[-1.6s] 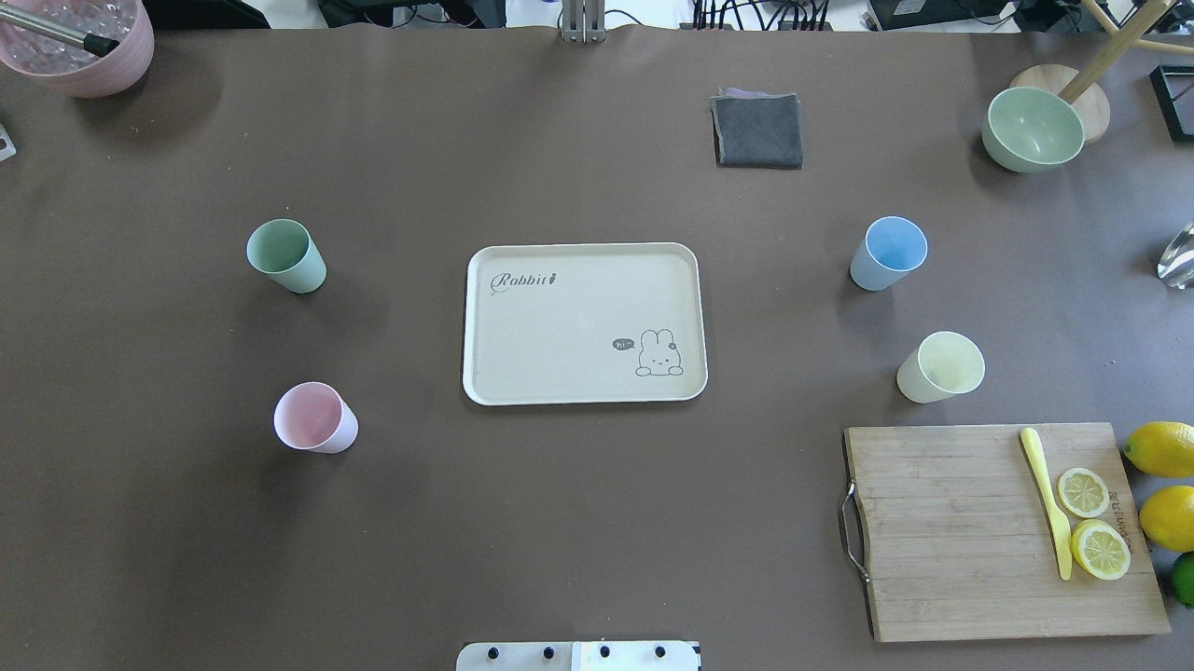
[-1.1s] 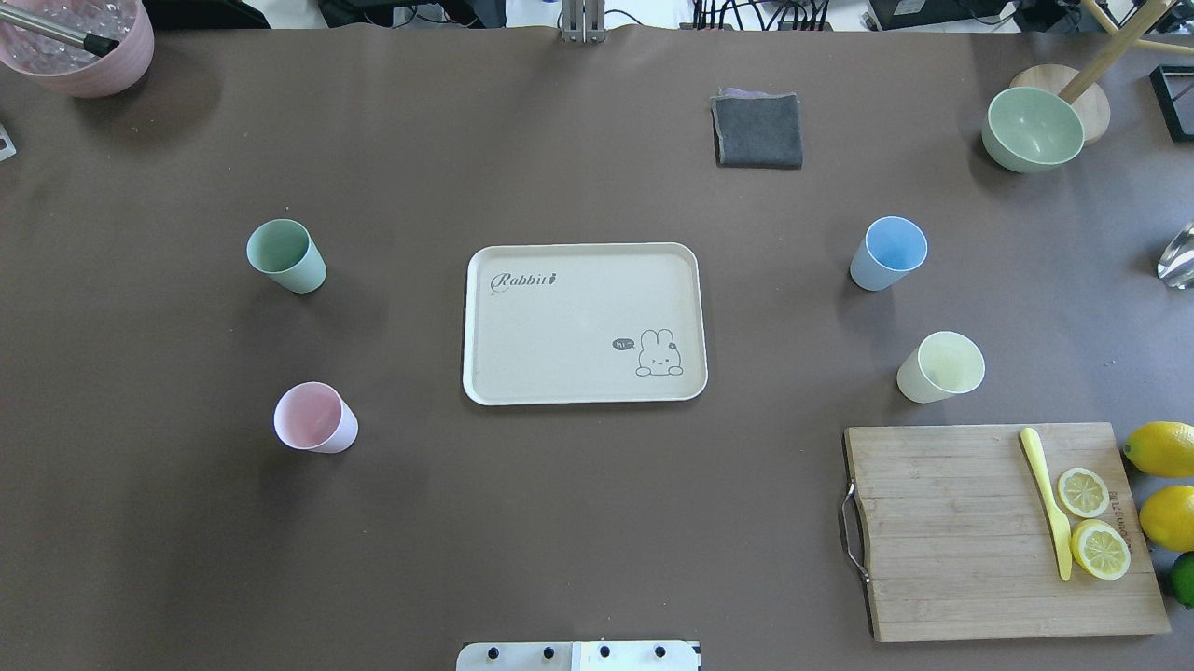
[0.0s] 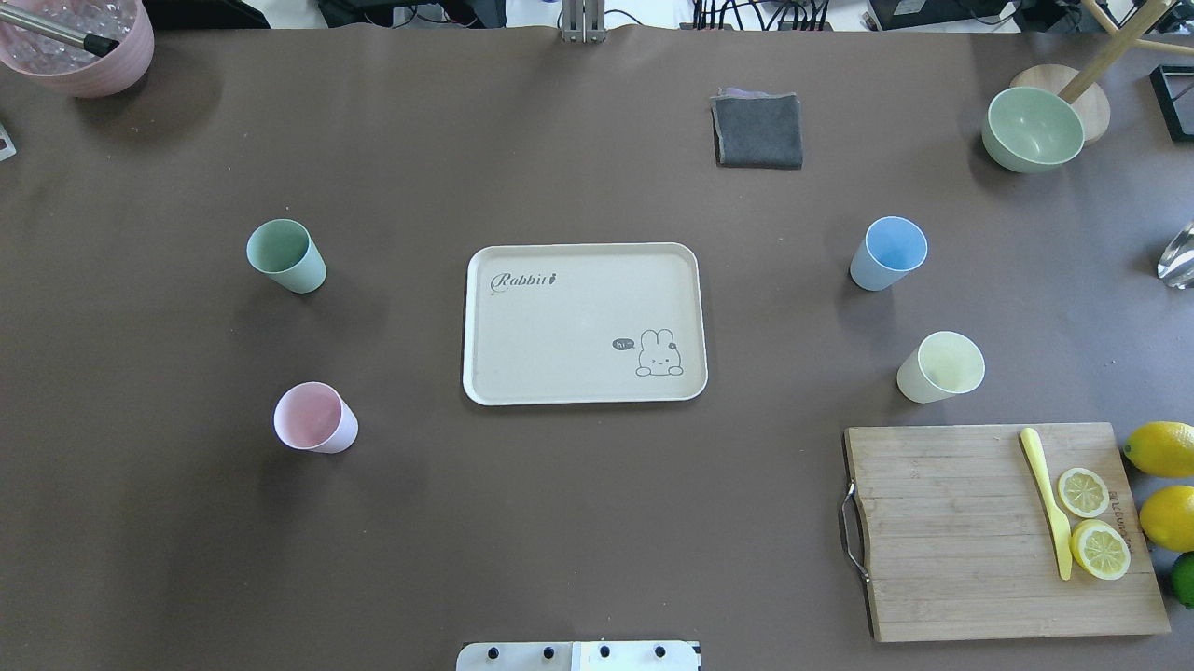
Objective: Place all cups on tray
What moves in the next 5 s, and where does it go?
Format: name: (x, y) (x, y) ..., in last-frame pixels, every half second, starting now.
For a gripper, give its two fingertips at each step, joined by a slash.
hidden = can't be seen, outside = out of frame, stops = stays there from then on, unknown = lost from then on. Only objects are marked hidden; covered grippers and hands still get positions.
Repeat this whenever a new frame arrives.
pale yellow cup: (940, 367) (940, 367) (940, 367) (940, 367) (940, 367) (940, 367) (940, 367) (940, 367) (940, 367) (940, 367) (917, 355)
robot's right gripper: outside outside outside outside outside (1130, 254)/outside (963, 286)/(1030, 289) (951, 332)/(1018, 333) (961, 361)/(1028, 361) (958, 376)/(1003, 374) (957, 369)/(959, 369)

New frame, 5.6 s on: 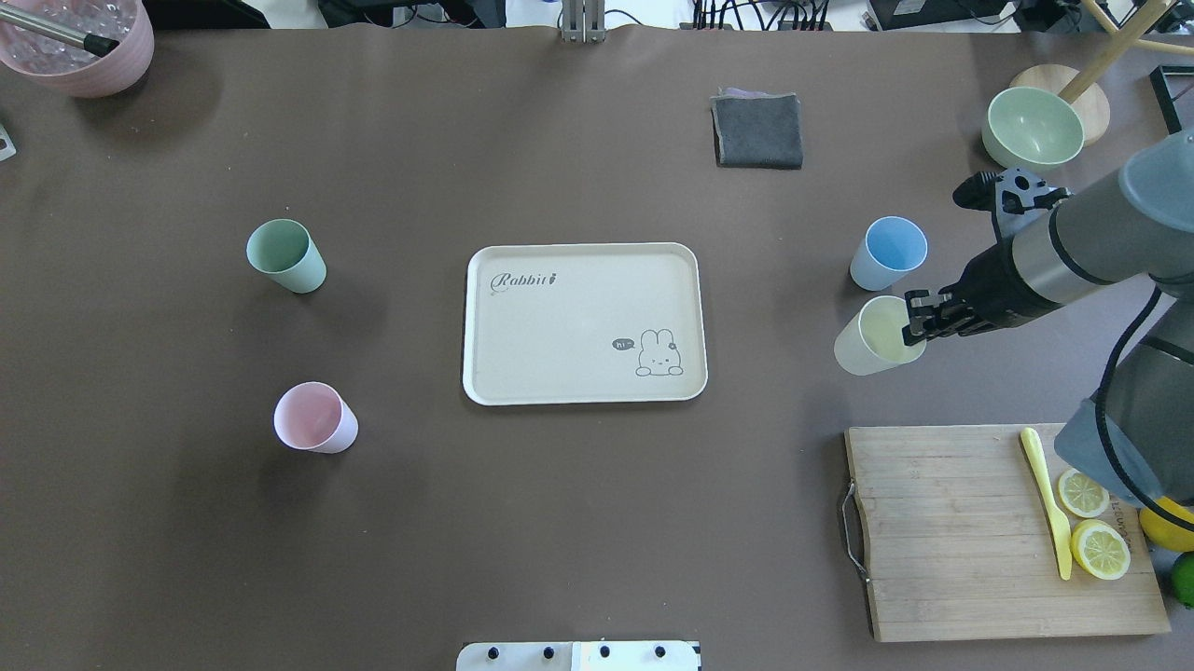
pale yellow cup: (879, 335) (809, 333) (739, 330) (684, 330) (666, 335) (660, 333) (655, 331) stops
robot's left gripper: outside outside/(21, 261) (28, 333)/(97, 316) (110, 374)/(180, 355) (135, 390)/(206, 372) (157, 410)/(228, 396) (170, 425)/(240, 413) (207, 429)/(276, 418) (222, 424)/(291, 414) (251, 415)/(309, 406) (274, 410)/(315, 404)
robot's right gripper: (905, 338)/(908, 338) (805, 332)/(807, 332) (733, 333)/(736, 334) (714, 334)/(716, 335) (695, 339)/(698, 339) (687, 333)/(690, 333) (686, 330)/(688, 331) (679, 323)/(682, 323) (668, 331)/(681, 332) (643, 319)/(709, 328) (666, 279)/(740, 293)

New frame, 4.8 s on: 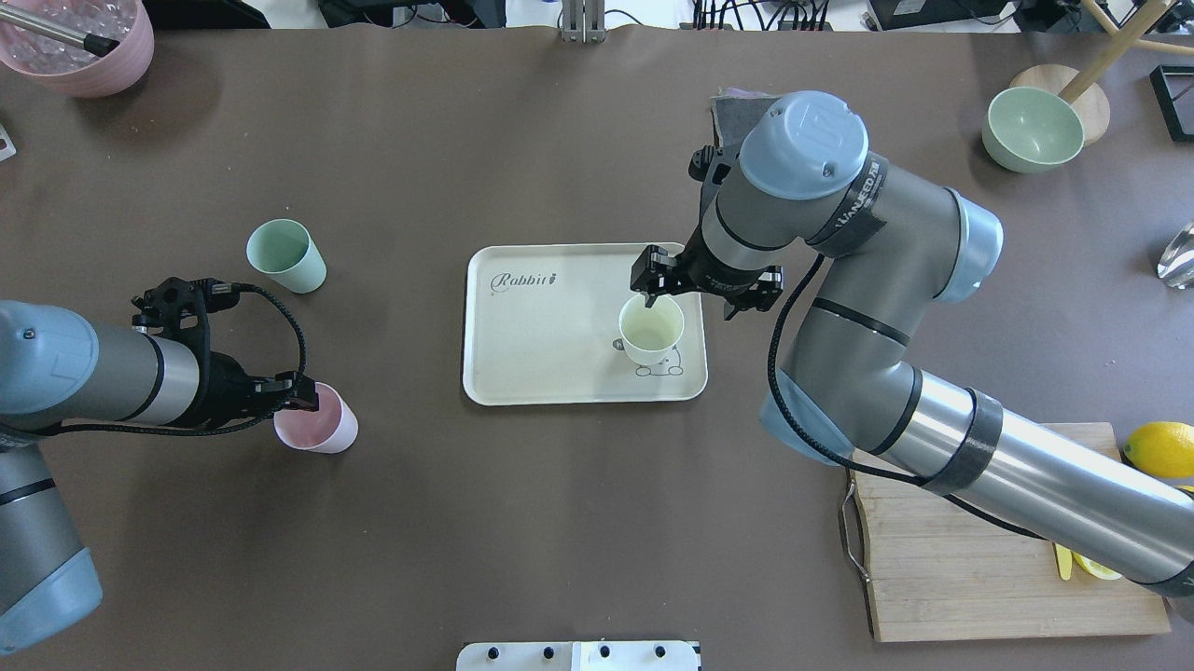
pink cup: (315, 417) (339, 395) (362, 373) (423, 336) (468, 332) (491, 339) (498, 341) (505, 345) (511, 349) stops
robot's left gripper: (272, 410)/(317, 403) (292, 409)/(294, 409) (325, 384)/(327, 383) (392, 332)/(394, 332) (443, 328)/(445, 328) (464, 343)/(466, 343) (470, 343)/(472, 343) (477, 346)/(479, 346) (486, 351)/(488, 350) (480, 355)/(495, 351) (458, 354)/(525, 337)
robot's right gripper: (652, 298)/(724, 309) (683, 260)/(757, 276) (753, 223)/(829, 230) (815, 210)/(888, 209) (874, 216)/(942, 210) (902, 220)/(970, 212) (904, 241)/(971, 233) (896, 254)/(961, 246) (893, 254)/(958, 246) (892, 253)/(956, 245) (903, 253)/(930, 250)

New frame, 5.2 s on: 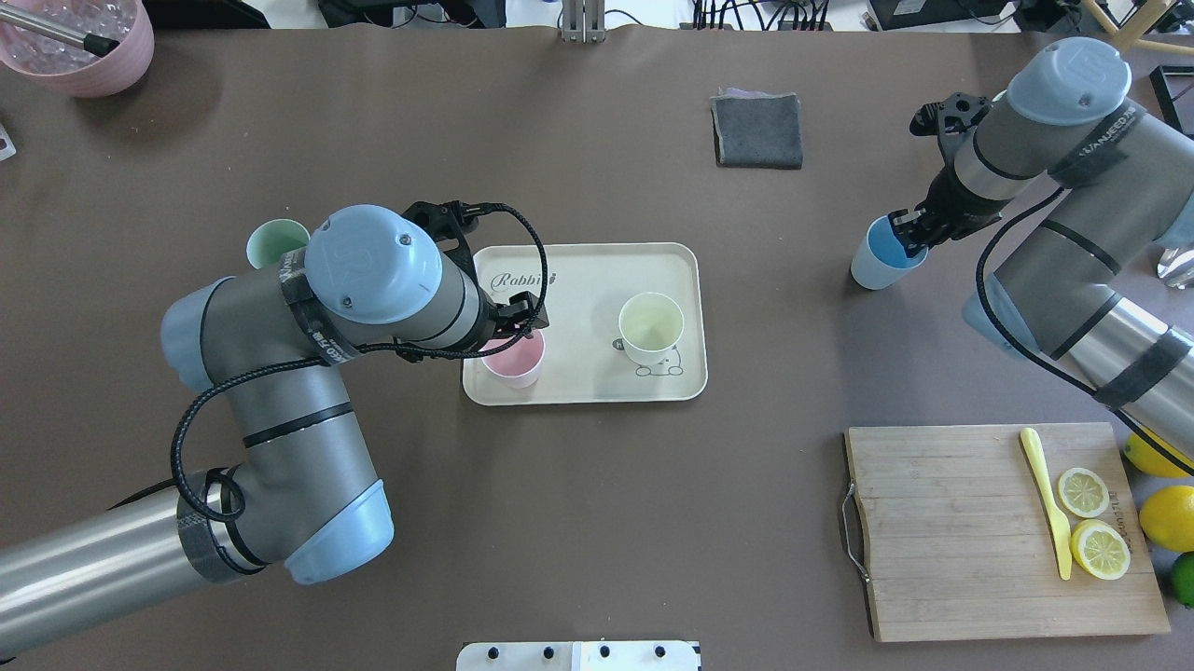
blue cup: (888, 252) (844, 222) (799, 192) (707, 214) (661, 249) (645, 267) stops
green cup: (285, 255) (285, 255) (285, 255) (285, 255) (285, 255) (285, 255) (285, 255) (285, 255) (286, 256) (287, 259) (331, 227)
robot's left gripper: (455, 349)/(527, 331) (412, 292)/(489, 278) (279, 201)/(358, 198) (195, 158)/(273, 162) (191, 165)/(261, 171) (187, 174)/(257, 179) (187, 199)/(255, 203) (211, 246)/(277, 248) (233, 262)/(280, 264) (266, 259)/(268, 259) (301, 222)/(303, 222)
robot's right gripper: (906, 251)/(919, 249) (901, 229)/(904, 229) (833, 189)/(835, 189) (734, 214)/(737, 214) (687, 248)/(690, 248) (671, 265)/(674, 265) (655, 267)/(681, 269) (627, 242)/(695, 249) (637, 215)/(708, 225) (679, 181)/(751, 196) (786, 173)/(858, 185)

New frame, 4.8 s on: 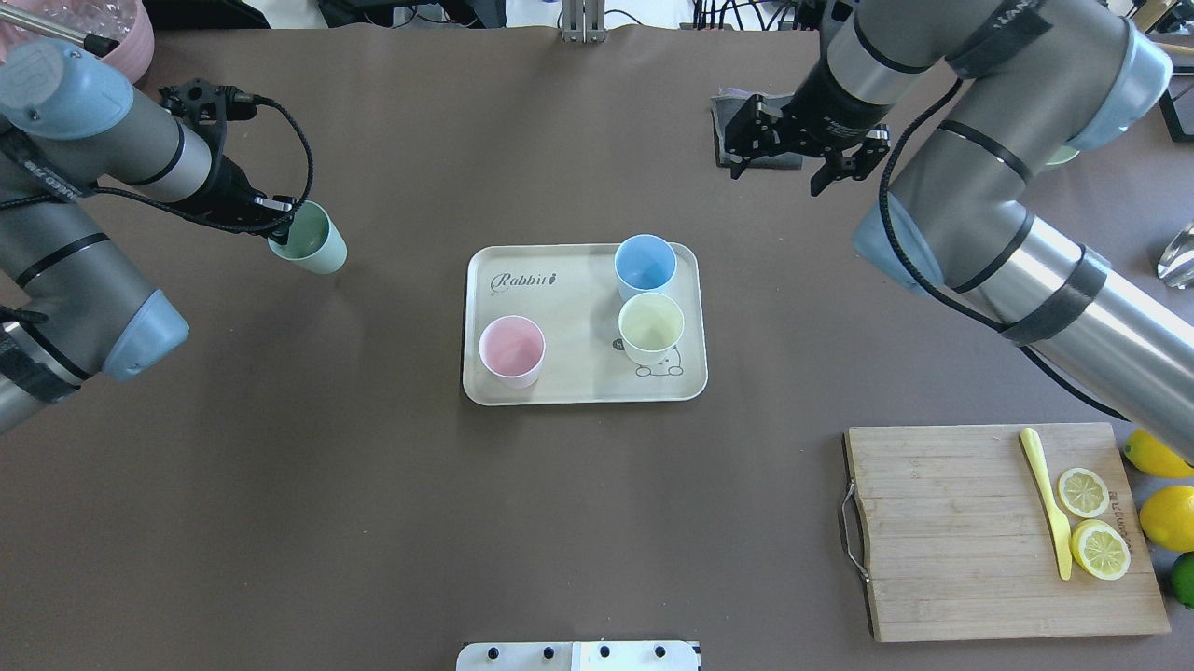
green cup: (306, 237) (362, 216) (441, 241) (501, 267) (515, 272) stops
robot's left gripper: (282, 240)/(284, 240) (328, 209)/(330, 209) (416, 246)/(418, 246) (477, 275)/(479, 274) (492, 276)/(494, 275) (477, 275)/(508, 269) (407, 235)/(481, 226) (214, 136)/(297, 130) (14, 141)/(101, 137) outside outside
robot's right gripper: (732, 173)/(805, 188) (846, 175)/(917, 182) (947, 178)/(1018, 178) (1016, 183)/(1089, 181) (1062, 194)/(1136, 191) (1079, 199)/(1154, 197) (1127, 222)/outside outside outside outside outside

